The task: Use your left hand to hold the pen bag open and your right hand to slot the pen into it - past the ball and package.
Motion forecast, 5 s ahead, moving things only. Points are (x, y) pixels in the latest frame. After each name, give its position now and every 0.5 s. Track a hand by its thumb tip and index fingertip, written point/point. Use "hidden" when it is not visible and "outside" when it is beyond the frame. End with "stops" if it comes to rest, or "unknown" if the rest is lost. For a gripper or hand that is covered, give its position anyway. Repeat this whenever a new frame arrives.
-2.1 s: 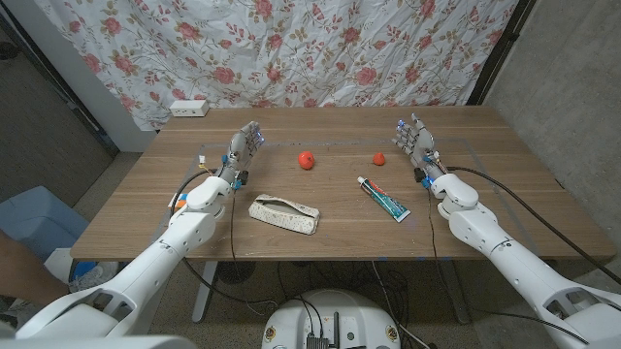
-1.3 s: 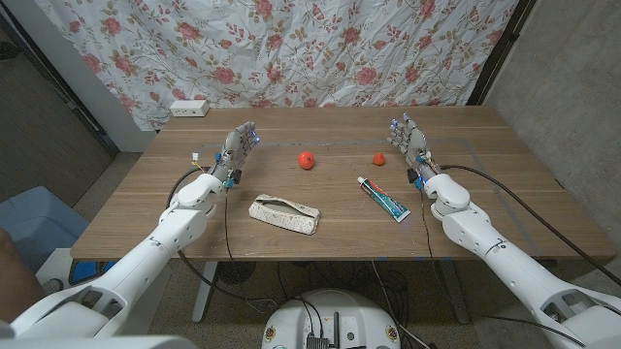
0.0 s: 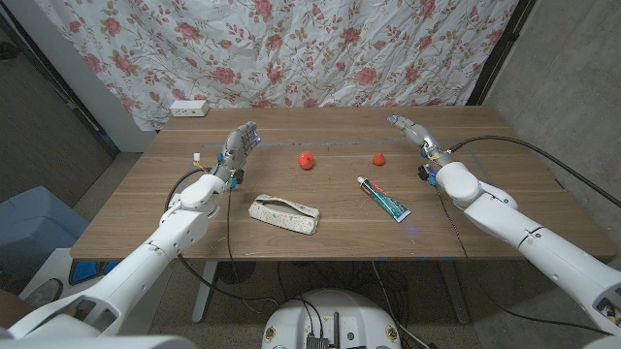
left robot hand: (251, 122)/(256, 128) (250, 122)/(255, 128) (249, 123)/(254, 129) (248, 124)/(253, 130) (248, 126)/(252, 131) (246, 128)/(251, 132) (244, 128)/(250, 133) stops
right robot hand: (388, 119)/(392, 116) (381, 125)/(390, 115) (376, 130)/(386, 116) (376, 136)/(382, 119) (381, 143)/(383, 123) (383, 150)/(382, 129) (382, 156)/(381, 137) (383, 162)/(380, 144) (382, 165)/(379, 148) stops

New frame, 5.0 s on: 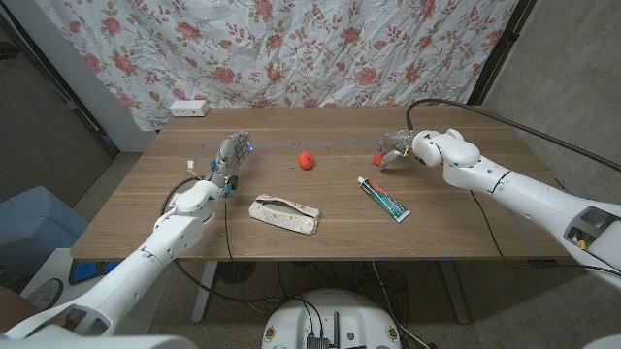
small red toy strawberry: (378, 159) (378, 159) (378, 159) (378, 159) (378, 158) (377, 155) (376, 152) (376, 150) (375, 147) stops
left robot hand: (243, 132)/(247, 137) (244, 133)/(250, 138) (246, 135)/(252, 140) (247, 136)/(253, 141) (247, 136)/(253, 141) (247, 135)/(253, 140) (248, 134)/(253, 139) (252, 136)/(255, 140) (259, 137)/(257, 142) (264, 141)/(263, 141) (268, 146)/(271, 141)
right robot hand: (380, 169)/(377, 152) (380, 168)/(377, 152) (379, 167)/(377, 152) (379, 166)/(377, 152) (379, 164)/(377, 152) (378, 161)/(377, 148) (377, 159)/(376, 146) (377, 156)/(376, 144) (377, 153)/(376, 141) stops

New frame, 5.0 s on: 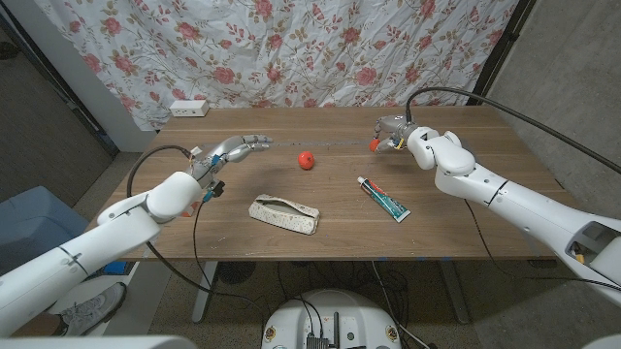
left robot hand: (269, 146)/(272, 141) (272, 155)/(276, 145) (273, 164)/(278, 152) (272, 171)/(279, 161) (271, 179)/(281, 169) (274, 184)/(281, 177) (273, 189)/(280, 183) (273, 196)/(278, 189) (273, 201)/(276, 195) (271, 204)/(275, 199) (271, 205)/(275, 202)

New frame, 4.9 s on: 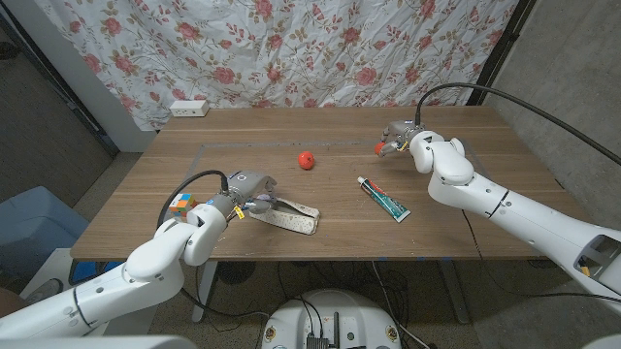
small red toy strawberry: (380, 148) (381, 148) (383, 148) (384, 148) (384, 148) (384, 148) (384, 148) (381, 148) (374, 146) (367, 146) (359, 146)
left robot hand: (271, 205)/(275, 202) (272, 205)/(275, 203) (272, 206)/(275, 204) (272, 208)/(275, 205) (267, 211)/(272, 205) (263, 212)/(270, 203) stops
right robot hand: (379, 155)/(382, 142) (380, 155)/(383, 142) (383, 155)/(385, 142) (384, 155)/(386, 142) (384, 155)/(387, 142) (384, 155)/(387, 142) (384, 155)/(387, 142) (380, 155)/(383, 140) (374, 154)/(377, 139) (367, 153)/(370, 138) (359, 154)/(362, 139)

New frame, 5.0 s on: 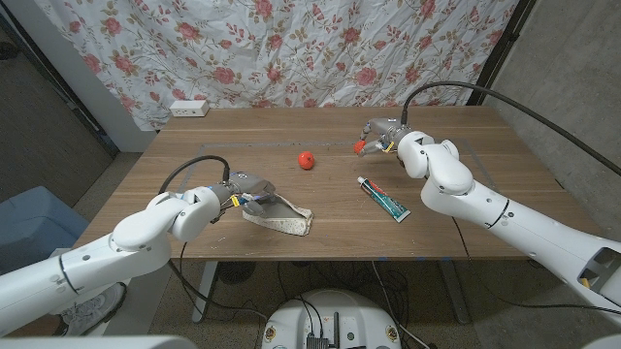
small red toy strawberry: (359, 146) (352, 148) (343, 154) (336, 159) (330, 165) (323, 171) (317, 176) (310, 182) (303, 187) (295, 189) (286, 191)
right robot hand: (359, 154)/(362, 139) (352, 156)/(354, 141) (343, 162)/(344, 145) (336, 168)/(337, 150) (331, 173)/(330, 156) (326, 178)/(324, 161) (319, 184)/(317, 166) (313, 189)/(310, 172) (306, 195)/(302, 177) (299, 197)/(293, 180) (290, 199)/(284, 181)

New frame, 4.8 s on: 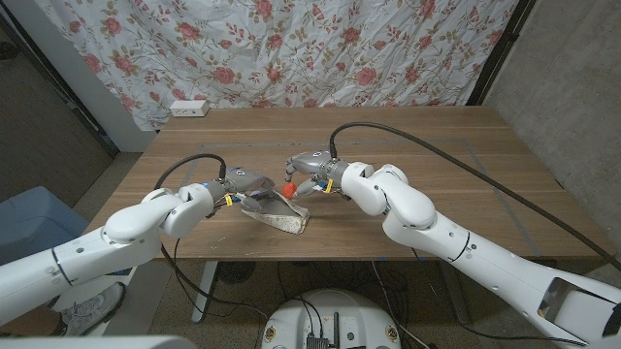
small red toy strawberry: (289, 190) (280, 192) (276, 194) (272, 195) (270, 195) (269, 194) (269, 193) (280, 208) stops
right robot hand: (293, 198)/(287, 180) (285, 201)/(278, 182) (281, 202)/(275, 184) (277, 203)/(271, 185) (275, 204)/(269, 185) (274, 203)/(268, 185) (274, 202)/(268, 184) (272, 204)/(267, 182) (272, 207)/(268, 182) (274, 207)/(270, 184) (279, 205)/(275, 186)

